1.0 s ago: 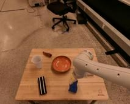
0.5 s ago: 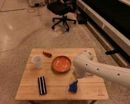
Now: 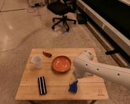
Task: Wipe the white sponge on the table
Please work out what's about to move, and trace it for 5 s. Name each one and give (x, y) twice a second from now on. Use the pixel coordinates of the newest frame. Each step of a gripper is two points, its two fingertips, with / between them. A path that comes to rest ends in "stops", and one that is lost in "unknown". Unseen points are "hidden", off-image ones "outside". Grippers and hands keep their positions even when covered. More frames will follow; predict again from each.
blue sponge: (73, 87) (73, 87) (73, 87) (73, 87) (73, 87) (73, 87) (75, 87) (78, 88) (81, 89) (79, 92) (72, 93)
robot's right gripper: (70, 82)/(84, 75) (70, 82)/(84, 75) (70, 82)/(84, 75) (71, 82)/(84, 76) (67, 84)/(81, 79) (65, 86)/(78, 81) (71, 85)/(77, 84) (78, 83)/(79, 83) (82, 85)/(83, 84) (78, 90)/(79, 90) (70, 91)/(71, 90)

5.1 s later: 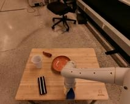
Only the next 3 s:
blue sponge: (70, 93) (67, 87) (69, 81) (75, 81) (80, 83) (82, 87) (76, 88)
robot's right gripper: (69, 90)/(70, 90) (67, 84)/(67, 83) (71, 78)/(71, 78) (79, 79)/(80, 79) (85, 82)/(85, 82) (82, 86)/(84, 85) (73, 88)/(81, 84)

